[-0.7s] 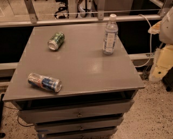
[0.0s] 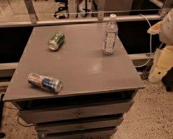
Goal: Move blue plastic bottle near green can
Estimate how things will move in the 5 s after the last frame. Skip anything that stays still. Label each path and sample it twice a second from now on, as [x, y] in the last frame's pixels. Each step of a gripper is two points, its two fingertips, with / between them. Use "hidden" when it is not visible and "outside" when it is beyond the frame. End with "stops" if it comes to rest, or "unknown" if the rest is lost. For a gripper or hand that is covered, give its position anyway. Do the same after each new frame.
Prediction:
clear plastic bottle with blue label: [110, 36] [110, 36] [110, 36] [110, 36] [110, 36] [112, 30] [113, 23] [114, 18] [107, 20] [93, 23] [81, 25]
robot gripper: [152, 80]/[148, 31] [137, 73]/[140, 33] [121, 64]/[131, 30] [109, 54]/[122, 25] [102, 45]/[116, 23] [104, 36]/[114, 19] [105, 27]/[111, 16] [107, 20]/[110, 12] [100, 21]/[103, 14] [86, 24]/[89, 16] [74, 26]/[77, 18]

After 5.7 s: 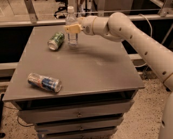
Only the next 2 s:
robot gripper: [65, 29]/[68, 21] [64, 29]/[67, 22] [62, 30]/[66, 23] [62, 32]/[67, 22] [61, 33]/[68, 21]

